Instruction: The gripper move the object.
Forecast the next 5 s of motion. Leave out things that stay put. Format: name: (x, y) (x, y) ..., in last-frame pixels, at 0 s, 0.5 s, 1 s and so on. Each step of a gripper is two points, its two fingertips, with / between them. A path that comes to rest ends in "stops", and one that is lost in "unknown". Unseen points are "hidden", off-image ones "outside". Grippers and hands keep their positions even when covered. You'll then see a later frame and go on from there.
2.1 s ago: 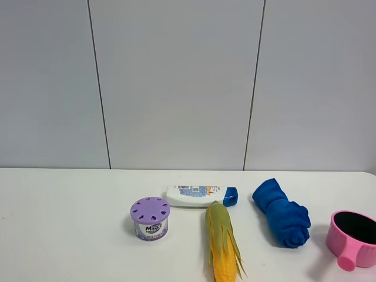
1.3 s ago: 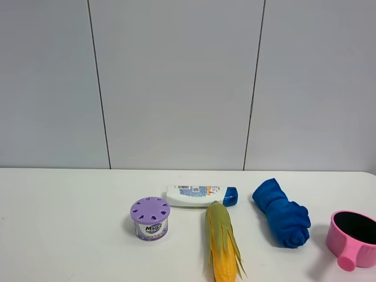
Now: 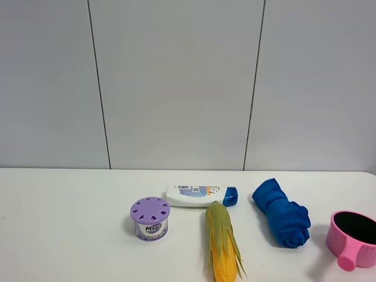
rolled blue towel: (283, 214) (283, 214) (283, 214) (283, 214) (284, 195) (286, 171) (287, 148) (212, 109) (119, 150) (97, 212) (103, 230)
black robot gripper: outside outside (291, 159)/(346, 150) (265, 188)/(314, 184) (263, 182)/(304, 179) (267, 167)/(298, 165) (271, 153)/(293, 150) (199, 121)/(217, 117) (112, 170)/(126, 162) (89, 234)/(103, 220) (92, 250)/(109, 229)

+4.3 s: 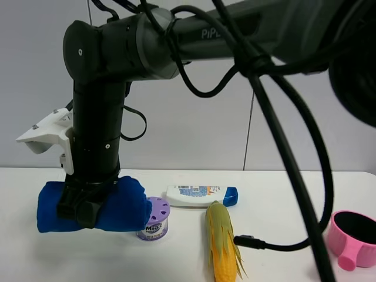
rolled blue towel: (95, 205) (101, 223) (107, 241) (112, 256) stops
black robot gripper: (88, 228)/(100, 216) (91, 244)/(107, 225) (94, 260)/(113, 235) (108, 253)/(131, 222) (162, 152)/(192, 124) (217, 51)/(253, 26) outside outside outside outside outside

